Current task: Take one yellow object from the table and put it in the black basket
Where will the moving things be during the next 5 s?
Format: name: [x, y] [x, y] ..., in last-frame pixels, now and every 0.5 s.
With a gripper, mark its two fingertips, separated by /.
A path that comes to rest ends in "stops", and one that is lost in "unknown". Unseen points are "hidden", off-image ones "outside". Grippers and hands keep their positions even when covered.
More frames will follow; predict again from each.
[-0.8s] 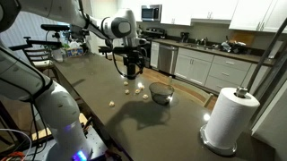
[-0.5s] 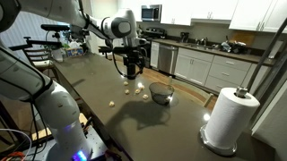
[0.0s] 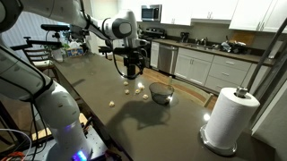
gripper: [141, 74]/[131, 73] [136, 77]/[125, 75] [129, 79]/[118, 77] [131, 83]/[120, 81] [135, 87]/[125, 86] [133, 91]/[123, 90] [129, 91]/[120, 90] [129, 92]/[122, 92] [132, 93]/[124, 93] [131, 94]/[127, 93] [128, 92]/[126, 91]

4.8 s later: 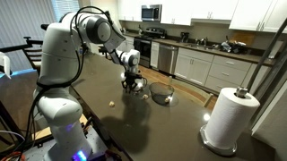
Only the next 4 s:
small yellow crumpled ball: [128, 91] [133, 82] [138, 72] [144, 72] [151, 73] [154, 74] [157, 89] [160, 98] [161, 100]
gripper: [129, 93]/[126, 93] [129, 86]/[126, 86] [138, 74]/[135, 74] [149, 71]/[146, 70] [152, 76]/[150, 75] [155, 78]/[152, 77] [156, 79]/[152, 77] [158, 79]/[150, 76] [154, 78]/[145, 74]

